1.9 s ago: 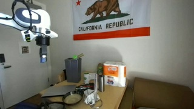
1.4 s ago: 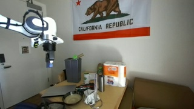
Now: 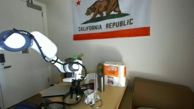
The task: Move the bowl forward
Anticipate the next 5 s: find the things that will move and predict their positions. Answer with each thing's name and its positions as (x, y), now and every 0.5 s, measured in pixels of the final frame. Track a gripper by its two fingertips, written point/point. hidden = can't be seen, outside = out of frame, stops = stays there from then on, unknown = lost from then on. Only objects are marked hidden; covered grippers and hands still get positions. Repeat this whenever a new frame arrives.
black bowl with beige interior: (73, 98) (73, 98) (74, 99) (74, 99) (74, 99) (74, 99) (74, 99) (75, 98) (76, 97) (77, 96) (75, 94)
gripper: (77, 100)/(71, 99) (77, 106)/(72, 104) (78, 106)/(75, 105) (79, 101)/(79, 100) (78, 97)/(77, 96) (78, 103)/(75, 100) (81, 106)/(77, 102) (81, 106)/(79, 103) (80, 106)/(80, 105) (80, 105)/(80, 105) (79, 100)/(79, 100)

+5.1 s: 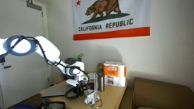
black bowl with beige interior: (74, 93) (65, 93) (60, 94) (53, 95) (44, 96) (41, 99) (38, 102) (44, 105) hidden hidden hidden
gripper: (78, 98)/(78, 98) (72, 96)/(72, 96) (68, 98)/(68, 98) (63, 100)/(62, 100) (51, 104)/(51, 104) outside outside outside outside outside (66, 108)/(61, 104)

